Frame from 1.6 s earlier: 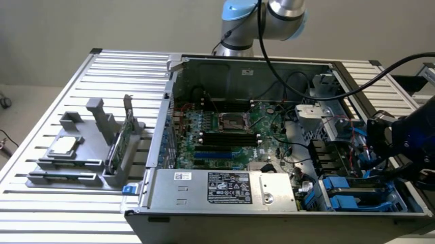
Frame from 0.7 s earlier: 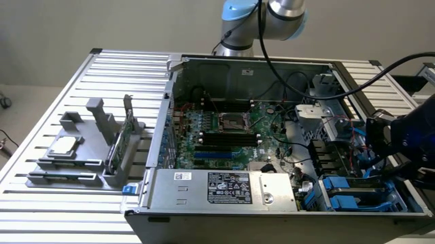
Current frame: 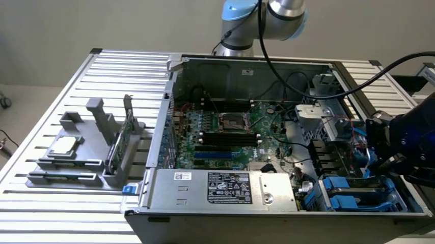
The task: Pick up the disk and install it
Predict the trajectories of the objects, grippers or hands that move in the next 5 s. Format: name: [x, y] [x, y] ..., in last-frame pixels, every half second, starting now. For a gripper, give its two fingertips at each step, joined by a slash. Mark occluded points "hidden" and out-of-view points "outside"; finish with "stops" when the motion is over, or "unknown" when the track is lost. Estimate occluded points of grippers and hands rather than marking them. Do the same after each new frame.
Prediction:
gripper: [378, 173]/[374, 169] [375, 172]/[371, 169] [369, 170]/[366, 167] [366, 168]/[363, 164] [366, 167]/[363, 163] [367, 166]/[364, 162] [368, 169]/[365, 165] [369, 171]/[365, 167] [370, 171]/[366, 167] stops

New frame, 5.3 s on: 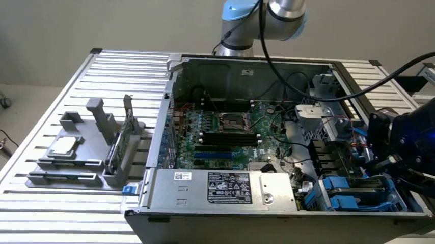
gripper: [372, 174]/[369, 170] [372, 174]/[369, 170] [372, 174]/[370, 170] [372, 175]/[370, 170] [369, 175]/[367, 171] [369, 176]/[366, 171] [371, 181]/[369, 176] stops

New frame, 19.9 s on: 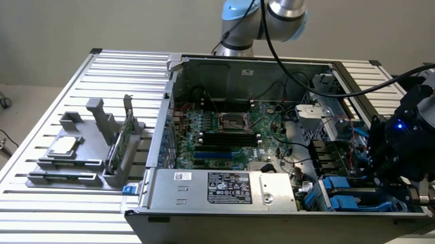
gripper: [370, 182]/[369, 178] [371, 182]/[369, 178] [368, 182]/[366, 178] [367, 182]/[366, 178] [367, 182]/[366, 178] [367, 183]/[366, 178] [370, 183]/[367, 174] [376, 178]/[372, 168] [372, 175]/[368, 165] [361, 175]/[357, 165] [354, 175]/[350, 165]

